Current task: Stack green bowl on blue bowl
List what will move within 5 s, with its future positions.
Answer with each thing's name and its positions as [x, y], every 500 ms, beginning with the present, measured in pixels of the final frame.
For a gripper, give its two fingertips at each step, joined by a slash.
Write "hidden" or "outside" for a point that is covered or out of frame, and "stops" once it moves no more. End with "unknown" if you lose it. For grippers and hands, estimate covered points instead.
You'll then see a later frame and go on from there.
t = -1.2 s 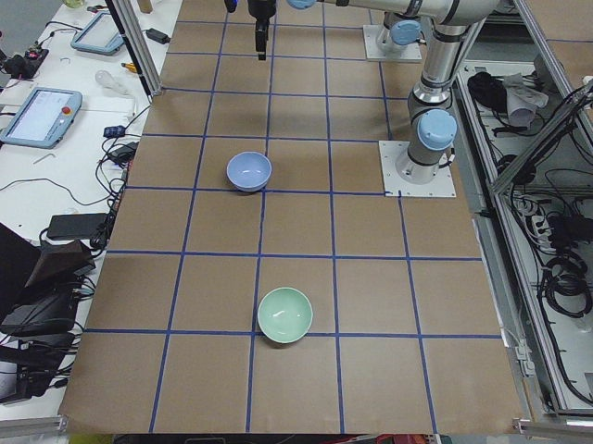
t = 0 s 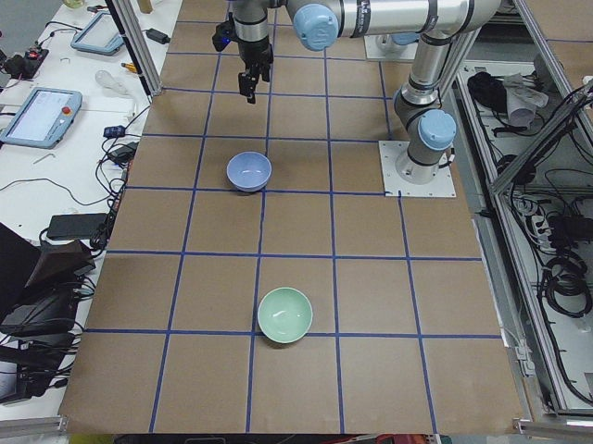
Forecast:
green bowl: [284, 315] [284, 315] [284, 315] [284, 315] [284, 315] [283, 315] [278, 309] [265, 284] [241, 214] [230, 169] [236, 160]
robot gripper: [251, 103]/[255, 95] [259, 176]/[271, 166] [272, 245]/[291, 236] [291, 294]/[312, 291] [295, 306]/[314, 304] [300, 315]/[313, 314] [301, 312]/[307, 311] [290, 289]/[296, 289] [265, 218]/[270, 218] [252, 172]/[257, 171] [253, 161]/[261, 159]

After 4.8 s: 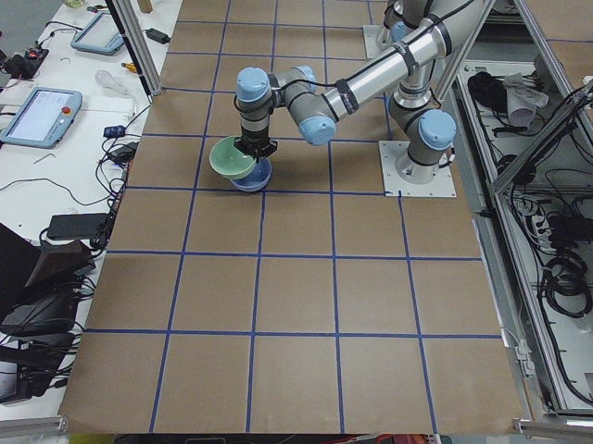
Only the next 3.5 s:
green bowl: [233, 158] [239, 163] [245, 167] stops
robot gripper: [254, 162]/[258, 160] [251, 160]/[264, 157] [249, 157]/[270, 155] [254, 140]/[274, 136] [266, 108]/[275, 103] [277, 77]/[276, 70] [275, 72]/[275, 66] [274, 67]/[274, 61]

